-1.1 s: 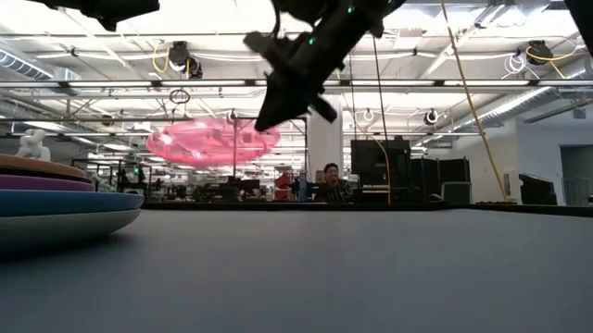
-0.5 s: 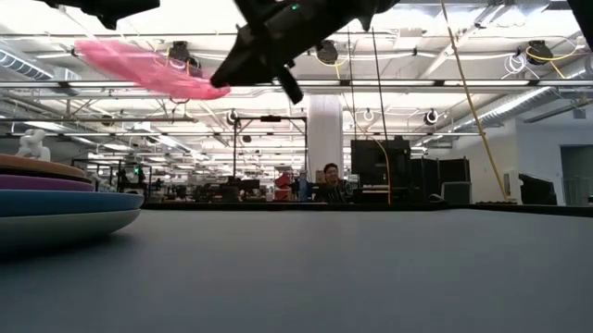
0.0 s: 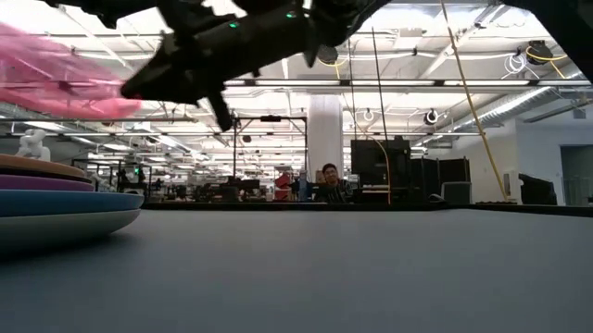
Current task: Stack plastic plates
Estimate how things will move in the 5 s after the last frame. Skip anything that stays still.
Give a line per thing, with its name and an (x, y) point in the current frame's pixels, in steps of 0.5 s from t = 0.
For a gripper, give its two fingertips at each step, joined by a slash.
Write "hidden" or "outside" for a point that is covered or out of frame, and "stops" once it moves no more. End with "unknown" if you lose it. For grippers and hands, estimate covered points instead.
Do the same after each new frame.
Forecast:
translucent pink plastic plate: (52, 76) (22, 135) (17, 151) (17, 151) (17, 151) hidden hidden hidden hidden hidden hidden
robot's left gripper: (160, 1)/outside (160, 2)/outside (155, 24)/(153, 17) (159, 75)/(157, 66) (162, 65)/(160, 55) (154, 67)/(151, 57) (136, 32)/(129, 24) (137, 43)/(131, 38) (138, 77)/(134, 72) (144, 85)/(140, 81) (144, 85)/(140, 81)
robot's right gripper: (124, 87)/(124, 88) (103, 116)/(114, 126) (132, 97)/(140, 103) (122, 131)/(124, 132) (102, 139)/(102, 140) (100, 75)/(100, 75) (371, 47)/(371, 48) (445, 65)/(445, 65) (461, 82)/(461, 82) (456, 96)/(455, 97) (456, 97)/(455, 97)

